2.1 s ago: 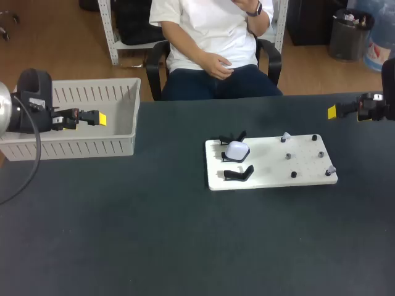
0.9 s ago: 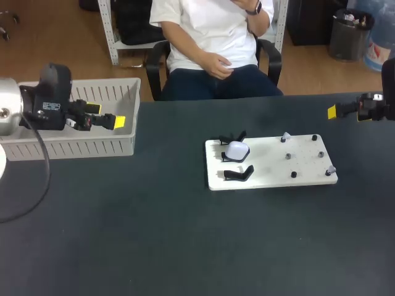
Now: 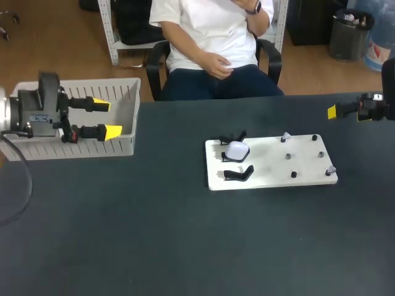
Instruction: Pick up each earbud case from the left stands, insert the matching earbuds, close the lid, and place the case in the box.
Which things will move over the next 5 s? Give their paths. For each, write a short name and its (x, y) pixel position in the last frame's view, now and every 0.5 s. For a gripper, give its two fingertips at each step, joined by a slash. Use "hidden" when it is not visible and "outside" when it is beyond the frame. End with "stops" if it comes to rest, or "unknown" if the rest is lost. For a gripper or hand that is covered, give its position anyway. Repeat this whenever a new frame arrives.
robot's left gripper: (109, 107)/(119, 129) (152, 118)/(157, 145) (189, 127)/(193, 154) (203, 135)/(209, 161) (206, 135)/(212, 161) (217, 136)/(223, 161) (226, 138)/(231, 161) (231, 143)/(236, 162) (236, 146)/(239, 161) (237, 150)/(239, 158) (238, 148)/(240, 155)

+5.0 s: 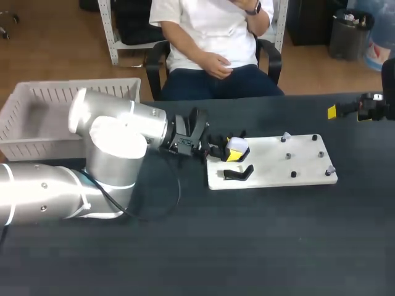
lavender earbud case: (238, 147) (249, 133) (260, 119) (272, 120) (276, 120) (272, 119) (264, 117) (249, 113) (243, 113) (246, 113) (248, 113)
robot's left gripper: (238, 148)/(240, 155) (239, 130)/(241, 137) (261, 119)/(263, 127) (276, 121)/(277, 128) (278, 122)/(279, 129) (277, 126)/(278, 133) (267, 121)/(268, 128) (252, 116)/(253, 123) (246, 117)/(247, 124) (252, 117)/(253, 124) (252, 117)/(253, 124)
robot's right gripper: (331, 115)/(359, 118) (331, 115)/(359, 118) (302, 130)/(329, 130) (287, 134)/(312, 133) (284, 131)/(308, 131) (286, 124)/(311, 124) (296, 129)/(323, 126) (312, 141)/(341, 136) (315, 148)/(347, 143) (321, 160)/(355, 154) (332, 177)/(367, 164)

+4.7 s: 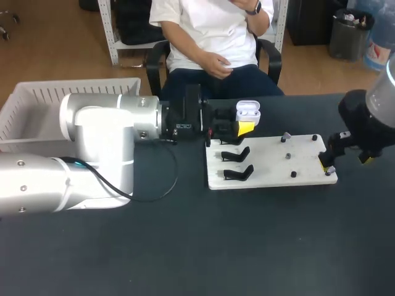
lavender earbud: (331, 170) (331, 170) (331, 170) hidden hidden hidden hidden hidden hidden (334, 148) (330, 147)
robot's right gripper: (326, 169)/(362, 161) (329, 178)/(364, 164) (322, 178)/(352, 164) (327, 176)/(342, 168) (329, 177)/(343, 169) (330, 176)/(340, 170) (329, 176)/(338, 171) (331, 174)/(336, 171) (331, 163)/(337, 160) (331, 152)/(337, 150) (327, 154)/(335, 153)

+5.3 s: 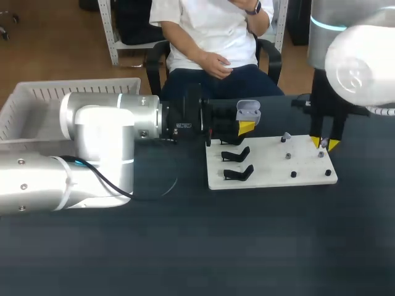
lavender earbud: (324, 143) (320, 137) (302, 127) (281, 115) (260, 104) (258, 106) (256, 107) (255, 107) (256, 109) stops
robot's right gripper: (322, 147)/(330, 148) (322, 142)/(329, 144) (300, 121)/(308, 121) (281, 110)/(289, 110) (260, 107)/(268, 108) (256, 109)/(263, 110) (254, 109)/(261, 110) (255, 111)/(262, 112) (256, 112)/(263, 113) stops

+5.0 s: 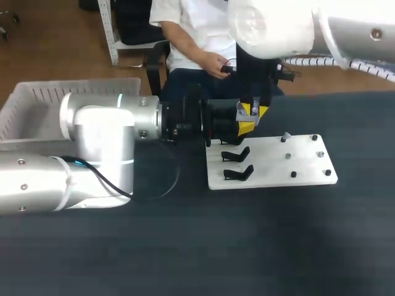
robot's right gripper: (255, 114)/(262, 116) (252, 114)/(262, 116) (247, 112)/(263, 114) (247, 115)/(265, 118) (255, 115)/(273, 119) (249, 106)/(287, 109) (266, 113)/(309, 111) (272, 104)/(315, 106) (301, 106)/(336, 115) (287, 120)/(320, 128) (279, 130)/(311, 137)

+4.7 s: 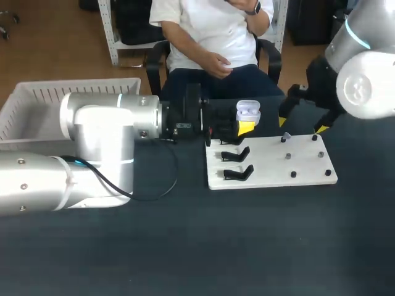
robot's right gripper: (283, 125)/(316, 131) (278, 132)/(307, 139) (277, 134)/(299, 140) (281, 138)/(295, 143) (282, 139)/(295, 143) (281, 140)/(293, 144) (283, 140)/(290, 143) (284, 141)/(289, 142) (288, 134)/(294, 135) (285, 115)/(290, 116) (269, 100)/(274, 99)

